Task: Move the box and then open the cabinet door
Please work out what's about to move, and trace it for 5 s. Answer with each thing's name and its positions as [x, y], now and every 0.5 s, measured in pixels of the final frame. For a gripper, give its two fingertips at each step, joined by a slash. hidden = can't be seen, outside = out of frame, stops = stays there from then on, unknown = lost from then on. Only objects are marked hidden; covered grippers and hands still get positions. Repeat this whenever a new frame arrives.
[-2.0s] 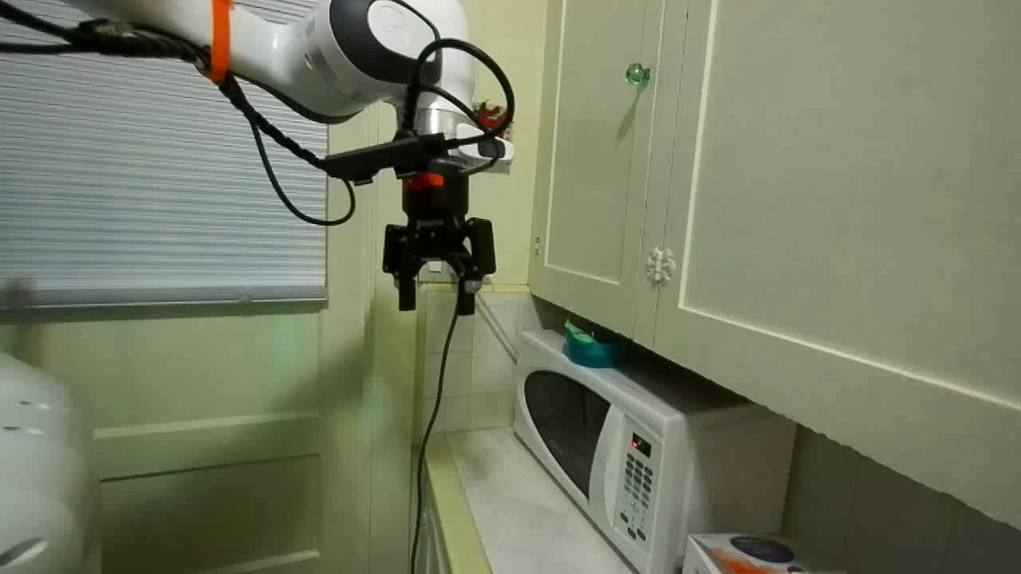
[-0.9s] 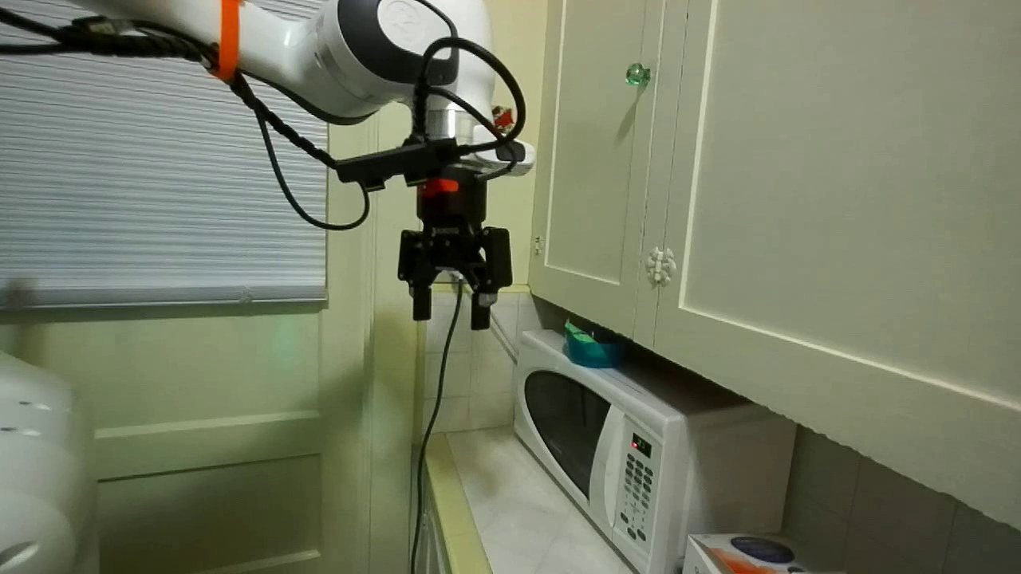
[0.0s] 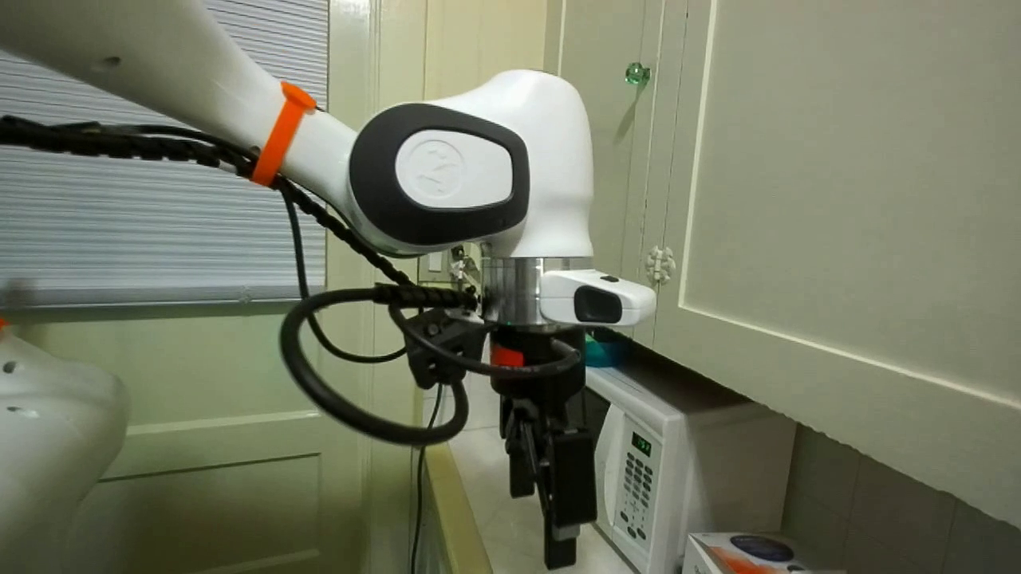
gripper: [563, 563]/[525, 500] [547, 547]/[532, 486] outside/[566, 518] outside/[620, 568] outside/[651, 553] outside/[689, 526] outside/[670, 531] outside/[681, 525] outside/[687, 524] outside/[709, 534] outside/[704, 557]

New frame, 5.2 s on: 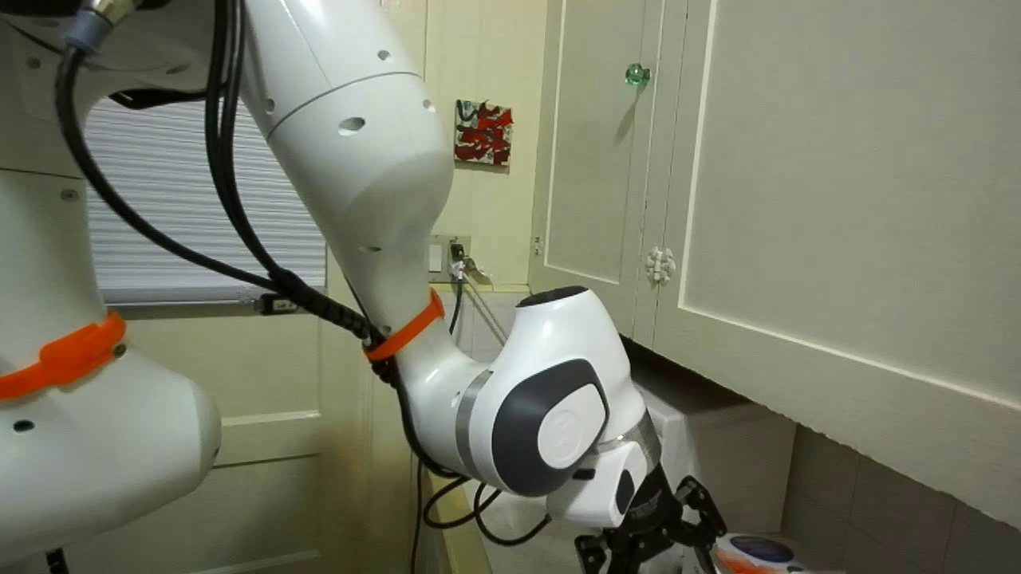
white and orange cardboard box: [745, 558] [745, 558] [745, 558] hidden hidden [718, 561] [662, 556] [596, 537] [516, 495] [488, 478] [519, 496]
gripper: outside outside/[720, 569] outside/[734, 569] outside outside outside outside outside [522, 533]/[522, 533] [501, 504]/[501, 503] [557, 483]/[556, 481]

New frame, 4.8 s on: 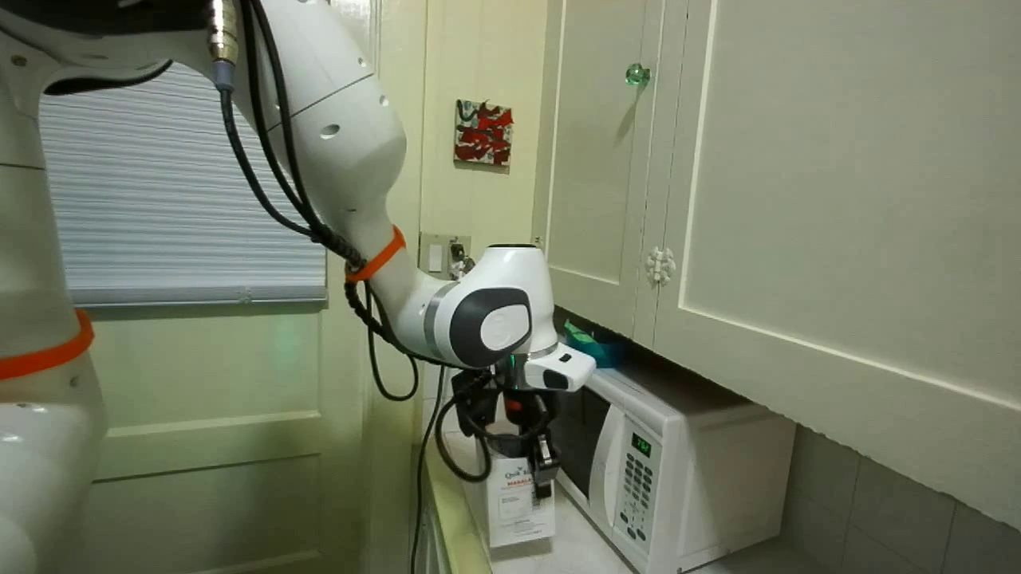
white and orange cardboard box: [507, 486] [537, 510] stops
gripper: [544, 496]/[544, 496] [572, 475]/[563, 460] [565, 452]/[553, 414] [568, 344]/[561, 300] [581, 228]/[560, 194] [589, 208]/[562, 180] [612, 87]/[573, 83] [640, 34]/[597, 53] [633, 33]/[597, 65] [626, 53]/[593, 83] [640, 65]/[606, 88]

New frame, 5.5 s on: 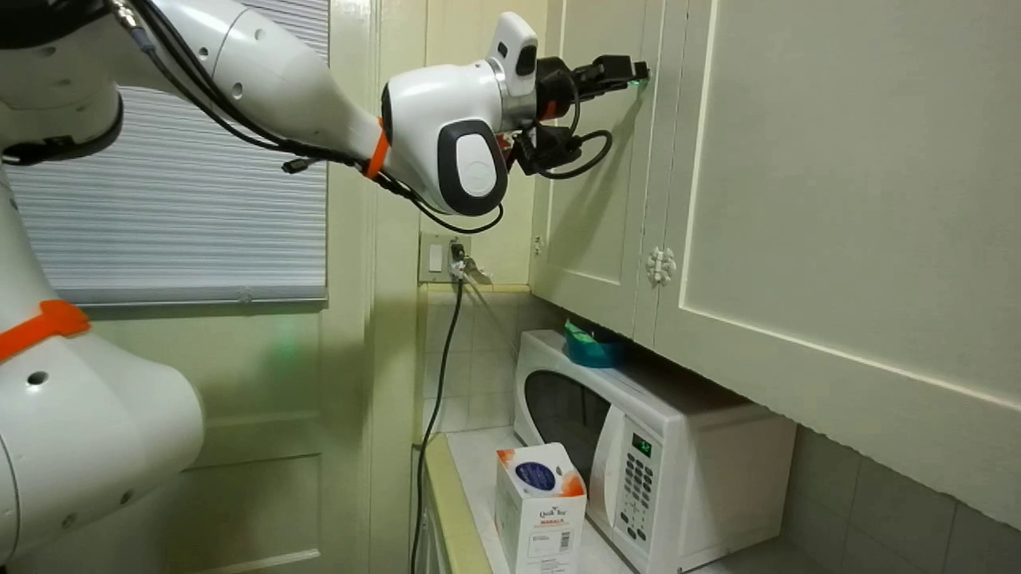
cabinet door with green knob: [594, 158] [591, 158] [576, 159] [548, 161] [538, 161] [538, 161] [538, 161] [530, 160] [501, 157] [481, 154] [477, 153]
gripper: [642, 74]/[624, 85] [637, 73]/[624, 81] [597, 65]/[581, 71] outside outside outside outside outside outside outside outside

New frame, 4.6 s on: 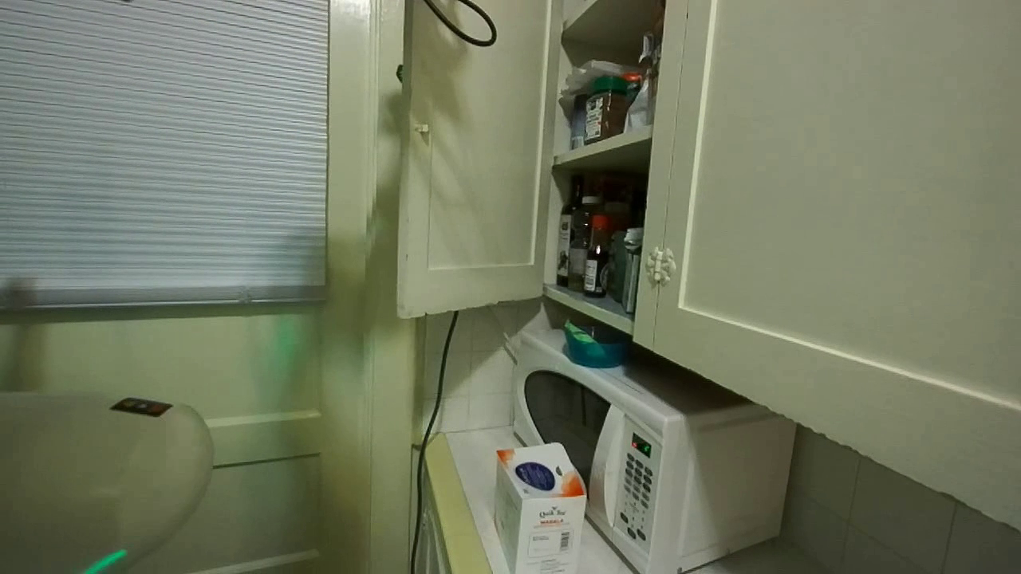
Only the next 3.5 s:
cabinet door with green knob: [477, 153] [477, 153] [477, 153] [473, 152] [462, 150] stops
gripper: outside outside outside outside [478, 21]/[433, 0] [490, 48]/[447, 38] [565, 14]/[514, 29] [572, 66]/[514, 86]

